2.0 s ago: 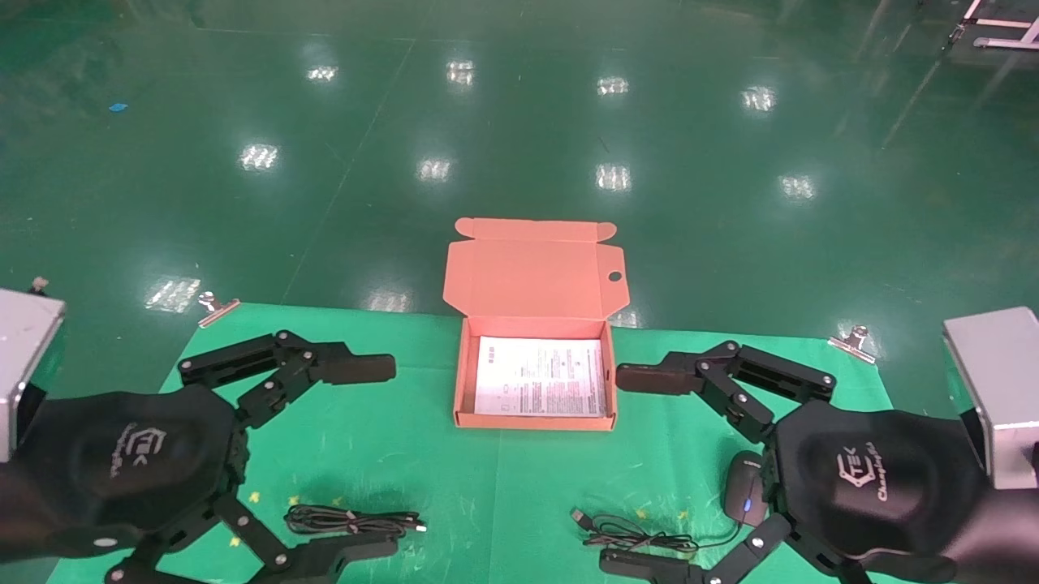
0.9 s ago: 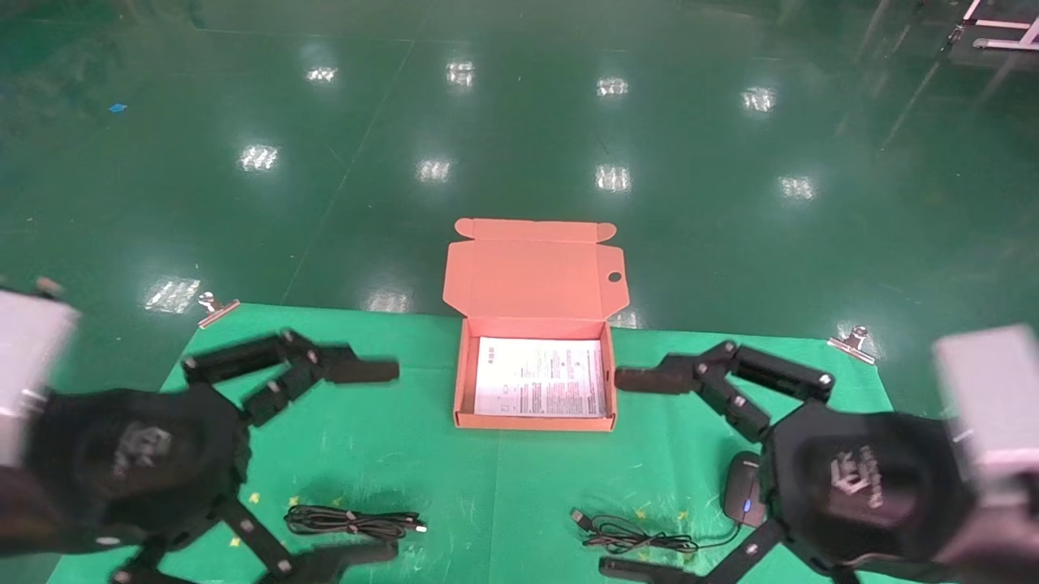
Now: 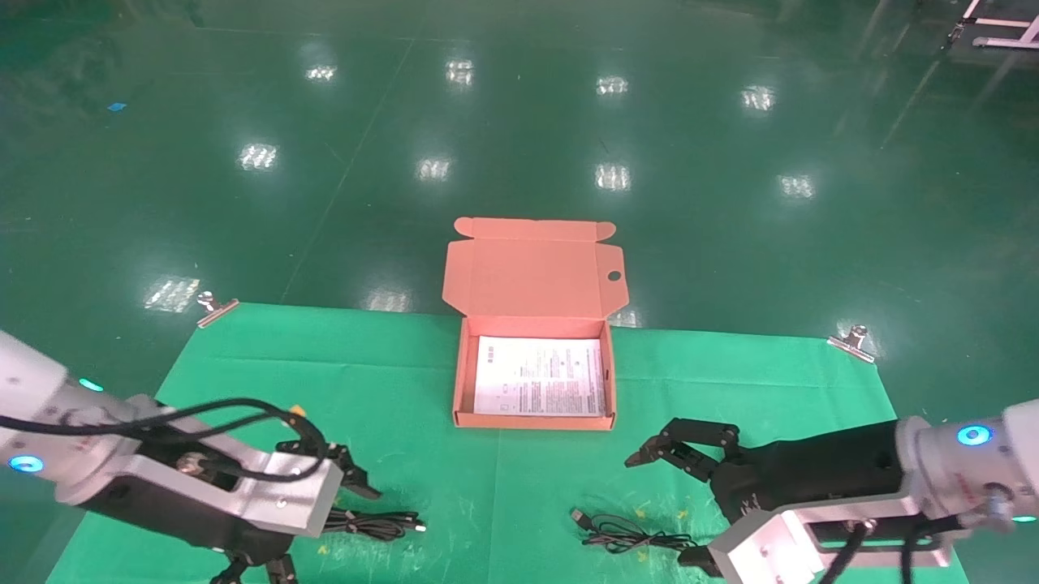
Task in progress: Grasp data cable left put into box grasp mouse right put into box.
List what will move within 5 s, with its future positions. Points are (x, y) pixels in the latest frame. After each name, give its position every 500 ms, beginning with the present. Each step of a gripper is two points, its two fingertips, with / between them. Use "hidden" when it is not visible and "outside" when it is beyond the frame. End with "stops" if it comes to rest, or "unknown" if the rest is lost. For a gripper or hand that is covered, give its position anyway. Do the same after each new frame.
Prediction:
bundled black data cable: (354, 521) (354, 521) (354, 521) (354, 521) (354, 521) (354, 521) (354, 521) (359, 514) (334, 453) (368, 294) (355, 275)
black wired mouse: (745, 488) (745, 488) (745, 488) (745, 488) (745, 488) (745, 488) (745, 488) (745, 488) (761, 435) (607, 266) (565, 259)
robot's left gripper: outside/(372, 513) (296, 572)/(330, 497) (330, 559)/(350, 489) (347, 551)/(357, 485) (338, 555)/(348, 491) (338, 551)/(347, 495) (344, 540)/(348, 508) (345, 528)/(347, 517) (329, 451)/(331, 443) (351, 301)/(352, 293) (365, 234)/(365, 226)
robot's right gripper: (677, 556)/(638, 478) (703, 566)/(657, 504) (688, 582)/(652, 516) (679, 582)/(651, 515) (684, 573)/(659, 508) (682, 568)/(660, 508) (676, 560)/(660, 518) (670, 545)/(665, 530) (678, 396)/(677, 392) (588, 198)/(588, 193) (523, 141)/(523, 136)

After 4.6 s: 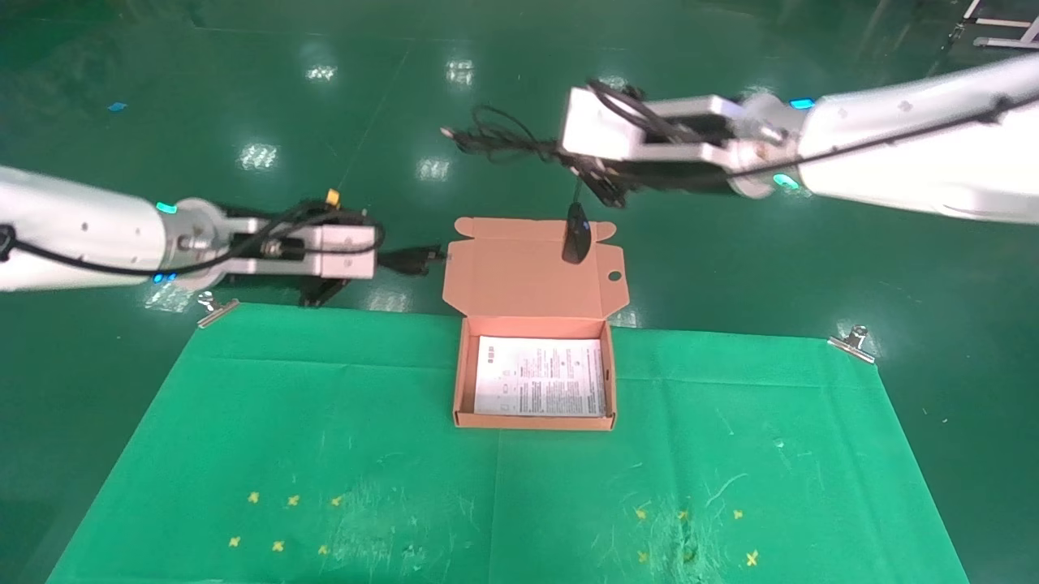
bundled black data cable: (375, 263) (350, 278) (324, 294) (299, 310) (293, 314) (292, 315) (356, 326) (435, 339) (500, 352) (505, 360) (511, 368)
black wired mouse: (576, 232) (562, 266) (547, 300) (532, 334) (504, 379) (509, 393) (514, 395) stops
robot's left gripper: (356, 281)/(357, 272) (364, 233)/(364, 224) (341, 273)/(341, 265) (287, 320)/(287, 312) (272, 329)/(272, 321) (273, 330)/(273, 322) (330, 340)/(330, 332) (436, 345)/(436, 338) (497, 358)/(498, 351) (517, 366)/(518, 359) (511, 367)/(513, 352)
robot's right gripper: (566, 176)/(567, 172) (520, 140)/(521, 135) (518, 192)/(519, 188) (502, 262)/(502, 258) (497, 321)/(497, 317) (536, 363)/(537, 359) (562, 369)/(563, 360) (628, 345)/(635, 318) (685, 339)/(700, 289) (695, 339)/(715, 280) (696, 330)/(716, 271)

